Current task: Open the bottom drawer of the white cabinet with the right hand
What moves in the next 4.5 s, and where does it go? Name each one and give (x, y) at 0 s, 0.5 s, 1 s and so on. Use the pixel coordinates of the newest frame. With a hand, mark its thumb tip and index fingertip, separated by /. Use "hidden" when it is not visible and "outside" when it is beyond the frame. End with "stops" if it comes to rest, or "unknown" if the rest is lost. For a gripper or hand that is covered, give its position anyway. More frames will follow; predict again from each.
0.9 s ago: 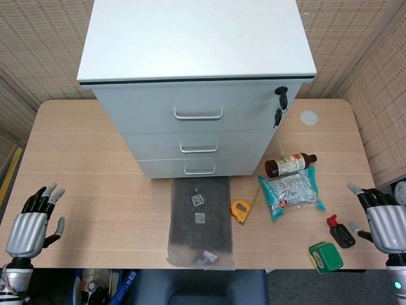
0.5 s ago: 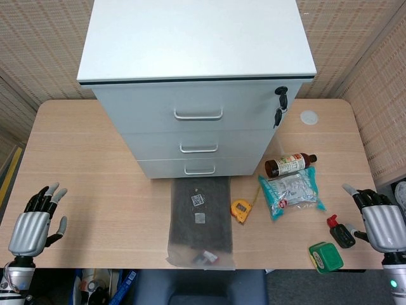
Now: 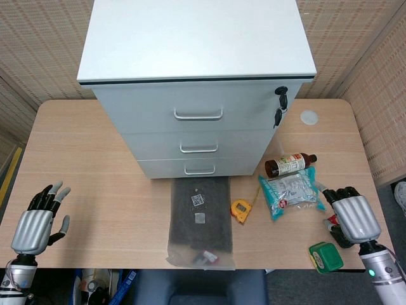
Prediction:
white bottom drawer: (199, 168) (199, 168) (199, 168) (199, 168) (199, 169) (199, 173) (200, 178) (200, 184) (200, 188) (200, 190)
right robot hand: (325, 220)/(314, 183) (277, 213)/(259, 182) (251, 204)/(233, 176) (234, 197)/(214, 172) (230, 198)/(210, 173) (229, 205)/(209, 180) (229, 215)/(209, 191) (229, 226)/(208, 204) (227, 237)/(202, 215) (246, 230)/(220, 204)

